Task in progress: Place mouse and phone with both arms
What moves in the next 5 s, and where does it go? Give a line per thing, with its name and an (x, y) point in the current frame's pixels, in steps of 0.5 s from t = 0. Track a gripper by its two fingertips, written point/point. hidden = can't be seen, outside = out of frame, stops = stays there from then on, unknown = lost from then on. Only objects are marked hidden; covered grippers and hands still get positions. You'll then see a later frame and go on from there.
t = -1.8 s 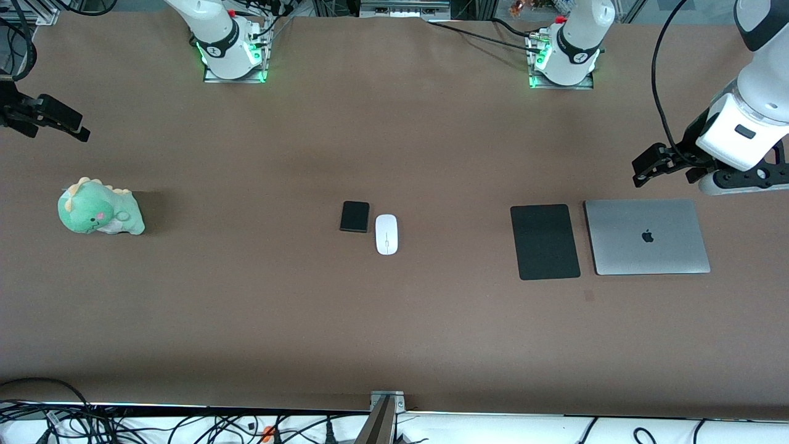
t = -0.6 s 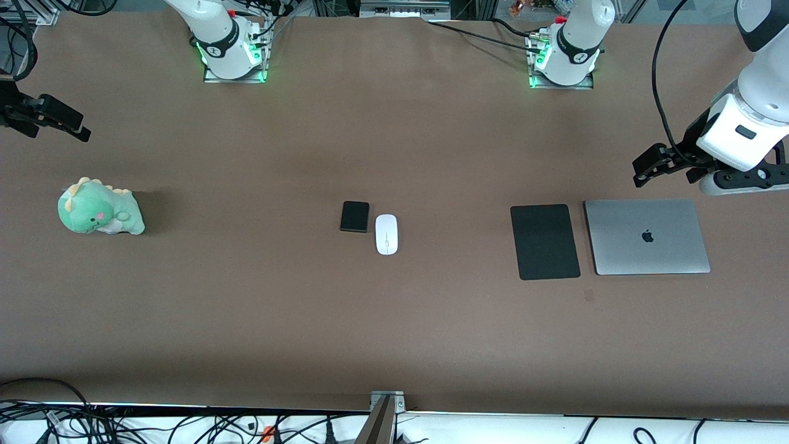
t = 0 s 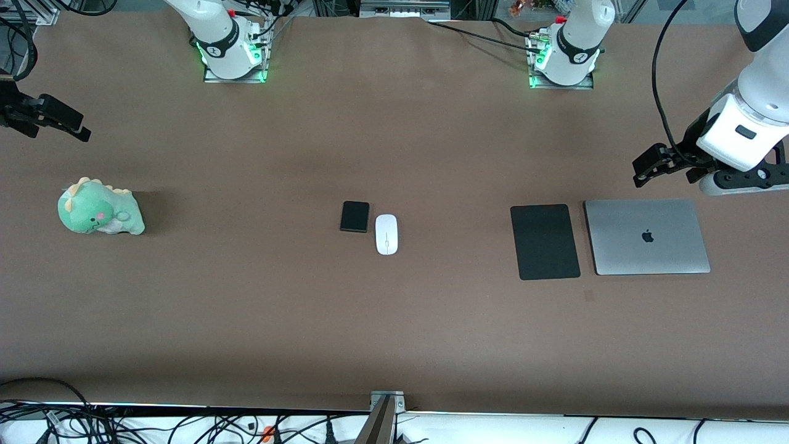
robot's left gripper: (637, 182)/(686, 178) (637, 182)/(686, 178) (637, 182)/(686, 178) (631, 184)/(679, 180) (595, 185)/(640, 183) (497, 197)/(537, 199) (408, 215)/(443, 214) (381, 224)/(413, 223) (373, 231)/(405, 229) (373, 233)/(404, 231) (379, 234)/(399, 234)
robot's right gripper: (38, 133)/(86, 137) (38, 133)/(86, 137) (38, 133)/(86, 137) (39, 133)/(86, 137) (49, 135)/(95, 139) (94, 156)/(136, 160) (140, 168)/(180, 177) (146, 171)/(186, 182) stops

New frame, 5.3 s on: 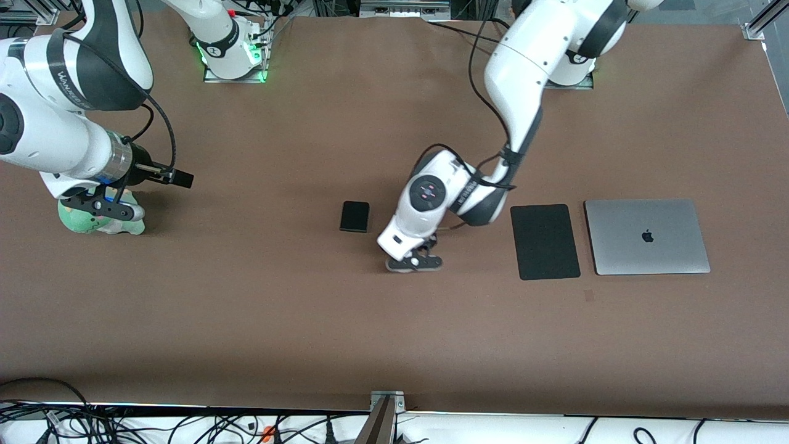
small black phone: (355, 217) (355, 217) (355, 217) (355, 217) (355, 217) (355, 217) (332, 221) (299, 226) (266, 232) (222, 222) (180, 210)
robot's left gripper: (393, 251)/(414, 250) (453, 259)/(475, 260) (520, 218)/(542, 219) (537, 226)/(558, 225) (535, 237)/(564, 235) (559, 229)/(596, 228) (627, 185)/(671, 188) (648, 155)/(698, 158) stops
robot's right gripper: (148, 172)/(188, 182) (176, 178)/(213, 186) (246, 195)/(282, 204) (307, 208)/(340, 216) (335, 216)/(366, 223) (336, 219)/(367, 225) (342, 218)/(368, 223) (328, 224)/(354, 227) (256, 239)/(285, 238) (186, 217)/(213, 217) (165, 213)/(192, 213)

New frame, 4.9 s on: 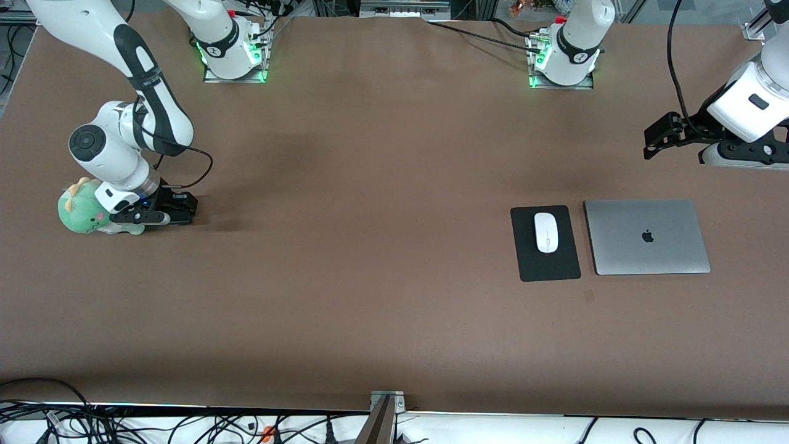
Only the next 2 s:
robot's right gripper: (165, 212)/(191, 212) (170, 218)/(196, 218) (161, 217)/(193, 216) (122, 197)/(159, 197) (71, 148)/(114, 147)

